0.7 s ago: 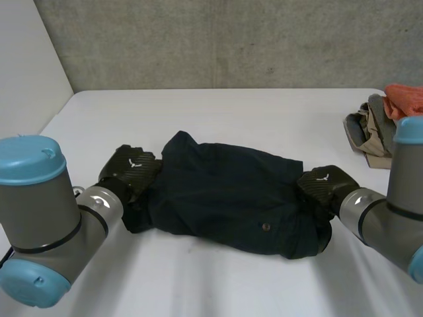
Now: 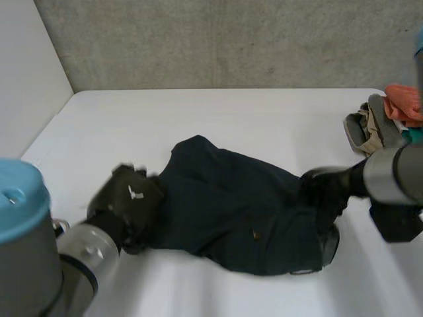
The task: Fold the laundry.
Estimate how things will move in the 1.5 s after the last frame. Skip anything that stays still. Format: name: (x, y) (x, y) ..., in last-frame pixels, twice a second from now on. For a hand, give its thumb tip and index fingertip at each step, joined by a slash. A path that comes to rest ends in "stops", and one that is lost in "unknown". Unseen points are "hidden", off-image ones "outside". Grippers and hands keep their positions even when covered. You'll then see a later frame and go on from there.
dark navy shorts: (235, 213) (223, 208) (225, 147) (220, 141)
left gloved robot hand: (159, 198)/(151, 182) (188, 162)/(188, 145) (171, 94)/(174, 78) (155, 98)/(153, 82)
right gloved robot hand: (305, 198)/(304, 185) (268, 175)/(262, 161) (286, 93)/(279, 80) (291, 107)/(282, 93)

